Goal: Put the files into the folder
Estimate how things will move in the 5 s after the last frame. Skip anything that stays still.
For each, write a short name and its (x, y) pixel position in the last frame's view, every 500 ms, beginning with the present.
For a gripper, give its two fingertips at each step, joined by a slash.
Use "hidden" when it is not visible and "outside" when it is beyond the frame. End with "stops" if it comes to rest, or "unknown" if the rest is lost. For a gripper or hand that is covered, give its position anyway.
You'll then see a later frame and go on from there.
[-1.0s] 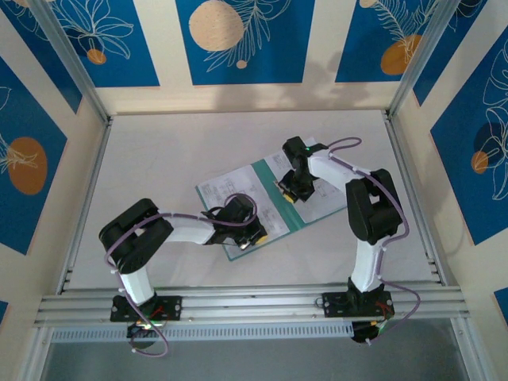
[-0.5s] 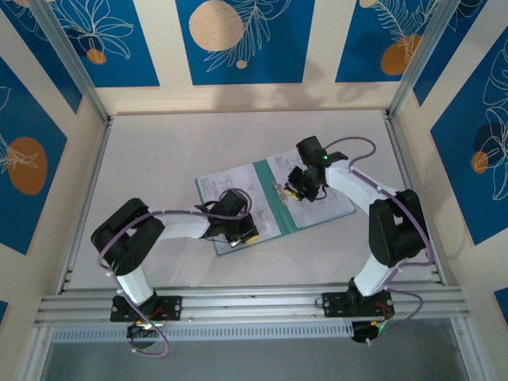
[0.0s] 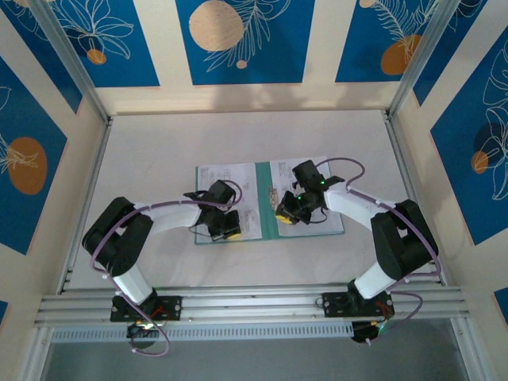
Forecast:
robot's left gripper: (237, 234)/(237, 234) (235, 235)/(235, 235) (219, 229)/(228, 226) (193, 224)/(204, 219) (188, 234)/(200, 229) (189, 242)/(201, 236) (193, 242)/(202, 237) (202, 227)/(208, 222) (211, 216)/(211, 216) (201, 212)/(202, 212) (201, 211)/(201, 211)
robot's right gripper: (278, 216)/(281, 218) (273, 225)/(274, 226) (274, 228)/(274, 229) (274, 229)/(274, 229) (273, 229)/(274, 229) (272, 229)/(273, 229) (273, 229)/(273, 229) (272, 229)/(272, 230) (271, 229)/(272, 229) (283, 205)/(288, 209) (309, 219)/(311, 221)

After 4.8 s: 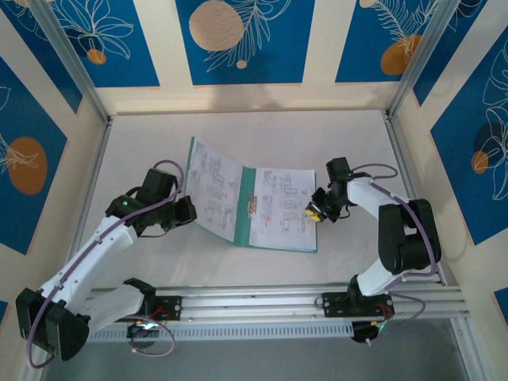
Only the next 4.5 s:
green folder with printed sheets: (252, 202) (264, 199) (275, 202) (279, 210) stops
robot's left gripper: (195, 215)/(195, 215) (221, 209)/(221, 209) (272, 219)/(282, 224) (301, 224)/(314, 226) (243, 193)/(260, 183) (165, 184)/(191, 172) (136, 201)/(166, 192) (135, 201)/(166, 198) (144, 190)/(173, 191) (143, 184)/(171, 183)
robot's right gripper: (308, 213)/(311, 216) (308, 218)/(310, 220) (308, 218)/(310, 220) (326, 206)/(333, 211) (323, 176)/(347, 192) (334, 181)/(363, 188) (332, 187)/(358, 192) (325, 180)/(351, 182) stops

